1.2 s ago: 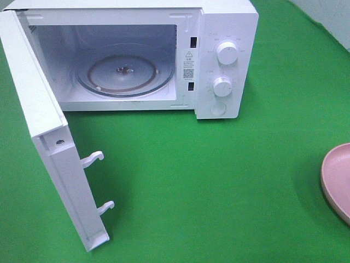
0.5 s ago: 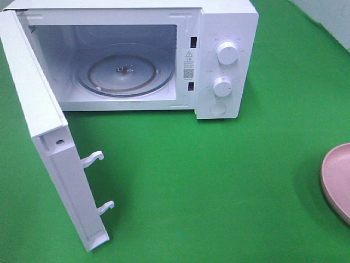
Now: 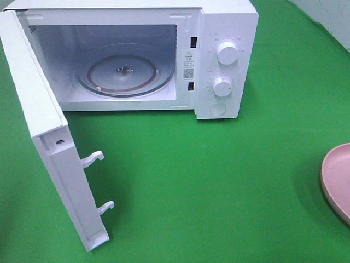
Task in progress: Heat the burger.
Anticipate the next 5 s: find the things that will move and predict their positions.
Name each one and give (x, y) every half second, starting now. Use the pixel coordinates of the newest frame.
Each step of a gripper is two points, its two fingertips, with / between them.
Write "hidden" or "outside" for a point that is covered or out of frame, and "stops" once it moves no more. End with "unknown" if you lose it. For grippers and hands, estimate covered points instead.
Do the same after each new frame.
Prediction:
white microwave door: (51, 124) (51, 124) (51, 124) (65, 117) (79, 110) (93, 98) (107, 76) (109, 68) stops
black robot gripper: outside outside outside outside outside (87, 107)/(94, 132) (119, 83)/(132, 103) (140, 63)/(156, 79) (153, 64)/(168, 79) (164, 80)/(177, 93) (175, 119)/(175, 142)

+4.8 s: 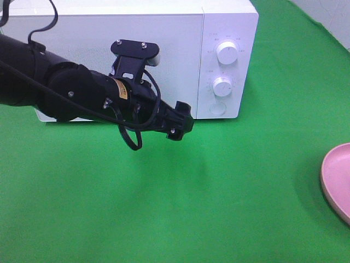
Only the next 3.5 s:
black robot gripper: (188, 108)/(190, 126) (155, 135)/(151, 167) (63, 104)/(63, 145) outside outside outside outside outside

